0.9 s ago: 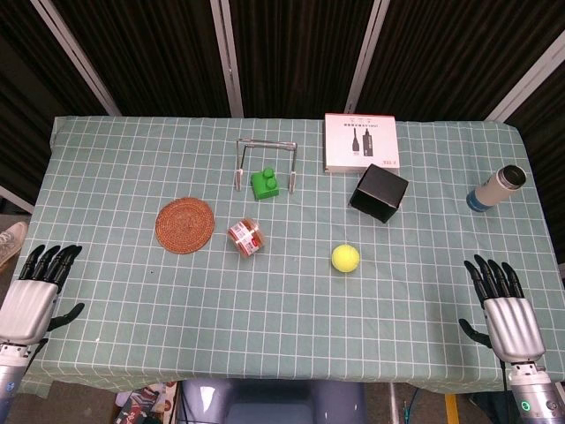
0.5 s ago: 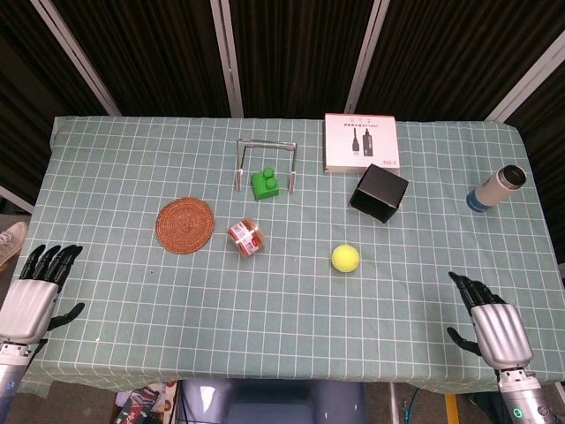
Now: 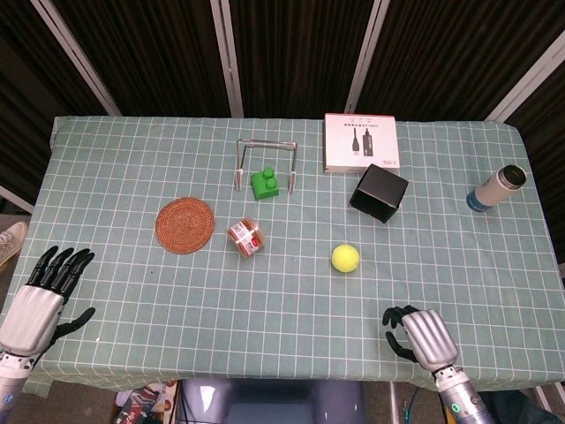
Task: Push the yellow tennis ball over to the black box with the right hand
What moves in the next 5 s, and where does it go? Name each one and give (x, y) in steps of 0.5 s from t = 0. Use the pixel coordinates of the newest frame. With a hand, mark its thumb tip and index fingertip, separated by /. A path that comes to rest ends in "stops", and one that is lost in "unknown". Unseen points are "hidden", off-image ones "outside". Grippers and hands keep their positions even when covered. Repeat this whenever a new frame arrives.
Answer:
yellow tennis ball: (345, 258) (345, 258) (345, 258) (345, 258) (345, 256) (346, 242) (344, 216) (342, 204) (341, 204) (341, 204) (343, 200)
left robot hand: (94, 309)/(93, 254) (89, 311)/(87, 255) (87, 307)/(84, 251) (84, 304)/(82, 247) (83, 303)/(80, 245) (83, 301)/(80, 244) (83, 301)/(80, 243) (83, 301)/(80, 243) (81, 300)/(77, 242) (80, 297)/(76, 239) (79, 295)/(76, 238)
right robot hand: (388, 333)/(385, 322) (345, 324)/(343, 316) (339, 307)/(337, 299) (330, 297)/(327, 287) (325, 292)/(321, 276) (332, 282)/(328, 265) (336, 275)/(333, 244) (331, 274)/(329, 236) (320, 264)/(317, 226) (312, 244)/(311, 206) (312, 234)/(314, 195)

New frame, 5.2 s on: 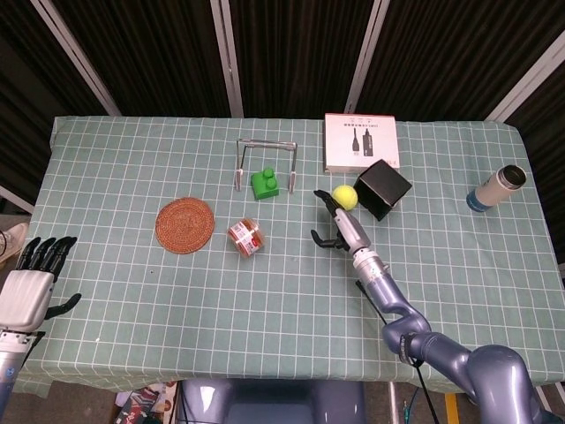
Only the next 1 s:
yellow tennis ball: (344, 198) (364, 190) (379, 185)
right robot hand: (313, 231)/(315, 192) (330, 222)/(335, 185) (343, 217)/(349, 181)

